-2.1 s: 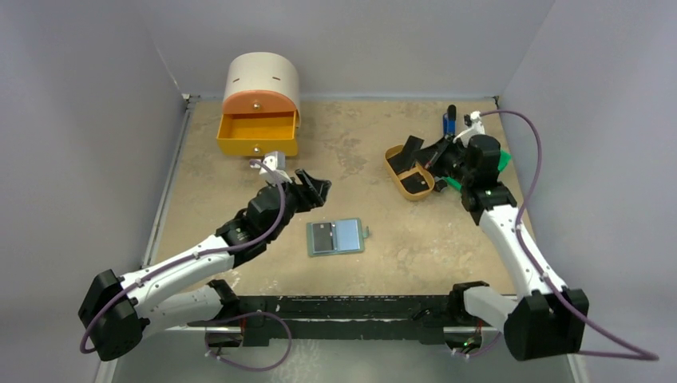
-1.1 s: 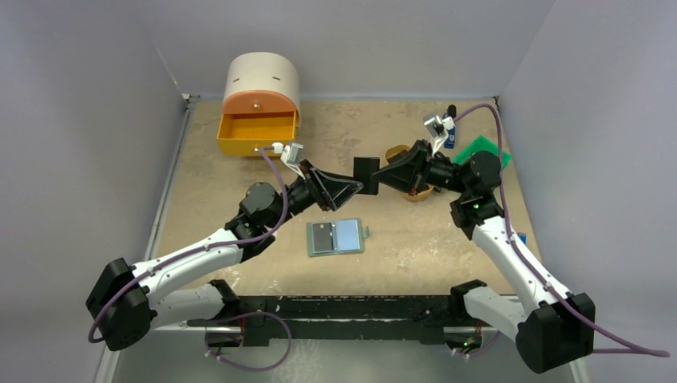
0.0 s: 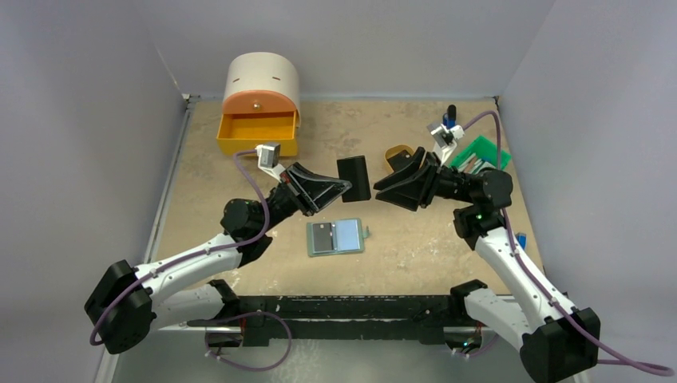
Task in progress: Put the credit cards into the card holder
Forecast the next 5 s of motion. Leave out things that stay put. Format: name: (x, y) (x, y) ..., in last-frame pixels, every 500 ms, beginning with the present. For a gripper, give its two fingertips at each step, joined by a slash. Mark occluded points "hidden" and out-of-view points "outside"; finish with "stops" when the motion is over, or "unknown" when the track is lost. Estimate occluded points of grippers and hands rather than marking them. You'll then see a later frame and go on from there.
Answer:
black credit card: (353, 179) (355, 181) (358, 181) (359, 181) (364, 179) (367, 171) stops
robot's left gripper: (351, 181)/(350, 182) (353, 183)/(353, 184) (355, 184)/(355, 185) (357, 184)/(356, 184) (360, 184)/(360, 184) (369, 170)/(369, 170) (359, 170)/(363, 170) (351, 171)/(358, 169) (348, 170)/(356, 169) (350, 171)/(360, 168) (342, 170)/(357, 165)
robot's right gripper: (377, 193)/(375, 185) (376, 193)/(374, 183) (375, 189)/(374, 183) (374, 188)/(373, 183) (371, 189)/(371, 186) (369, 179)/(369, 179) (361, 179)/(361, 179) stops

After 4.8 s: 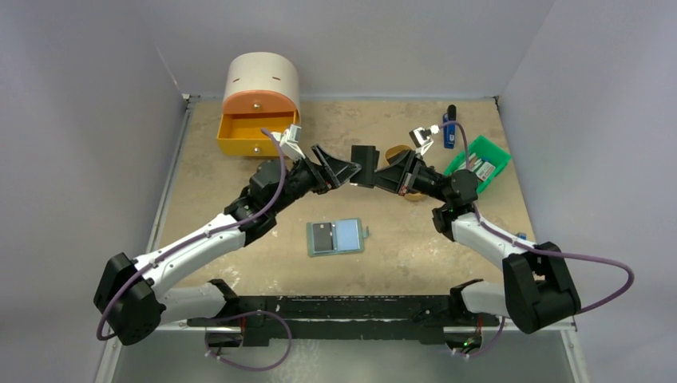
black credit card: (366, 167) (366, 167) (366, 165) (366, 162) (365, 160) (360, 165) (353, 170) (354, 171) (351, 170) (342, 165) (320, 159)
black credit card: (363, 165) (362, 162) (356, 220) hidden (417, 369) stops
robot's left gripper: (344, 170)/(359, 166) (341, 169)/(358, 163) (345, 168)/(361, 162) (325, 163)/(345, 157) (308, 174)/(330, 167) (297, 169)/(313, 155) (341, 166)/(353, 148) (319, 166)/(335, 151) (337, 176)/(347, 169) (346, 175)/(347, 175) (305, 158)/(306, 157)
robot's right gripper: (363, 177)/(363, 177) (363, 176)/(363, 176) (363, 175)/(363, 175) (363, 174)/(363, 174) (366, 170)/(366, 170) (368, 166)/(368, 166) (359, 167)/(359, 167) (360, 166)/(360, 166) (360, 166)/(360, 166) (360, 167)/(360, 167) (345, 176)/(365, 145)

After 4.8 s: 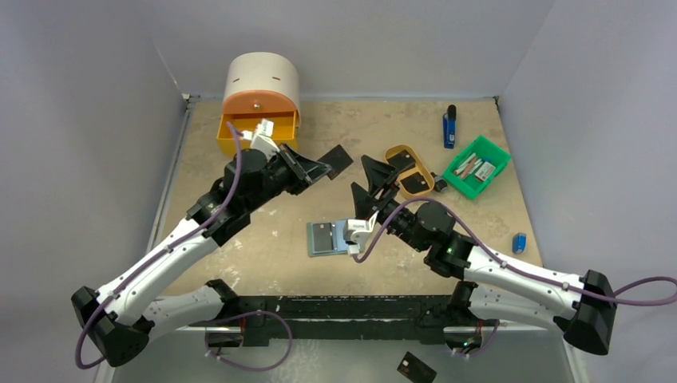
black credit card: (335, 162) (290, 154) (294, 151) (295, 150) (293, 151) (293, 152) (309, 159) (326, 167) (353, 214) (365, 237) (364, 241)
robot's left gripper: (329, 168)/(330, 167) (281, 160)/(281, 160) (294, 163)/(294, 163) (293, 159)/(293, 159) (291, 161)/(291, 161) (290, 162)/(290, 162) (291, 163)/(291, 163) (270, 183)/(281, 171) (297, 222)/(311, 216) (315, 222)/(327, 217) (316, 223)/(329, 218)
robot's right gripper: (351, 183)/(360, 158) (342, 155)/(368, 137) (348, 159)/(356, 158) (322, 161)/(323, 162) (309, 153)/(308, 154) (303, 153)/(303, 154) (300, 158)/(300, 158) (330, 166)/(330, 166) (369, 233)/(369, 233) (372, 239)/(372, 239) (370, 240)/(370, 240)

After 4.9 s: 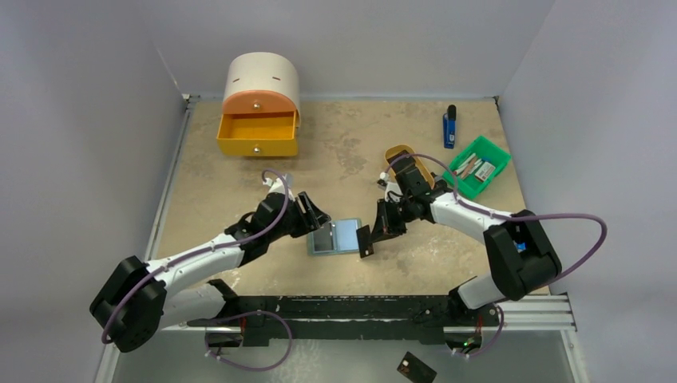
black credit card: (365, 241) (363, 240) (358, 239) (355, 238) (354, 238) (356, 234) (360, 236) (360, 243) (352, 241) (343, 237) (333, 233)
robot's left gripper: (316, 223)/(329, 218) (318, 223)/(330, 218) (319, 226)/(332, 221) (325, 235)/(339, 233) (328, 235)/(335, 234) (330, 234)/(331, 234) (330, 234)/(331, 234) (330, 234)/(331, 234) (329, 233)/(331, 233) (322, 218)/(330, 217) (311, 221)/(318, 220)
robot's right gripper: (370, 240)/(370, 240) (368, 238)/(368, 238) (363, 237)/(363, 237) (360, 237)/(360, 237) (360, 237)/(360, 237) (361, 235)/(361, 235) (366, 237)/(366, 237) (366, 243)/(366, 243) (361, 238)/(361, 238) (349, 236)/(349, 236) (335, 233)/(335, 233)

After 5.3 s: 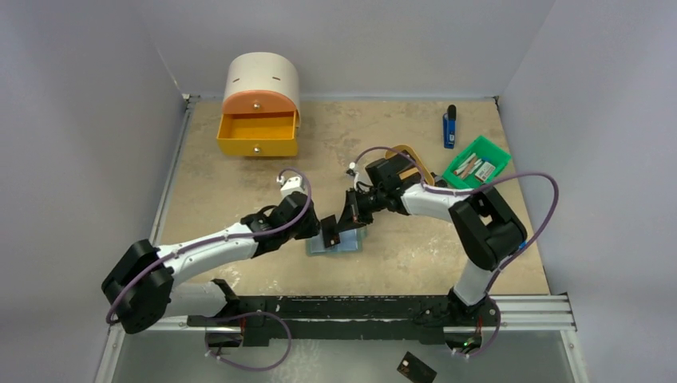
robot's left gripper: (314, 226)/(320, 225) (313, 228)/(317, 227) (305, 232)/(309, 232) stops

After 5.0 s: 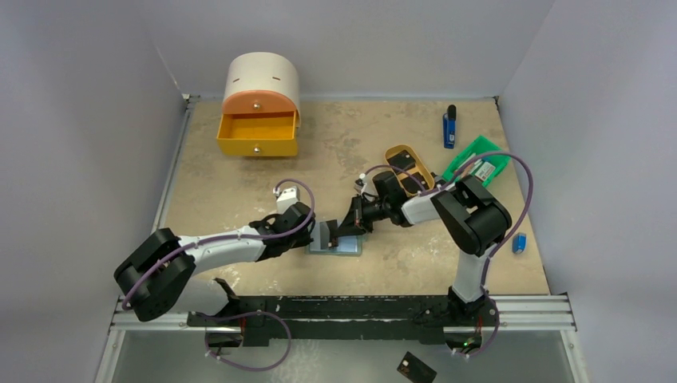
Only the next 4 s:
robot's left gripper: (305, 235)/(309, 235) (306, 235)/(309, 234) (307, 235)/(310, 234) (307, 235)/(310, 234) (306, 236)/(307, 236) (314, 235)/(315, 235) (312, 233)/(314, 233) (310, 234)/(311, 233) (301, 215)/(305, 214)
robot's right gripper: (335, 234)/(335, 234) (332, 236)/(332, 236) (326, 234)/(332, 238) (323, 234)/(329, 239) (320, 231)/(326, 237) (318, 222)/(325, 227) (330, 225)/(342, 228) (330, 223)/(341, 224) (380, 176)/(397, 181)

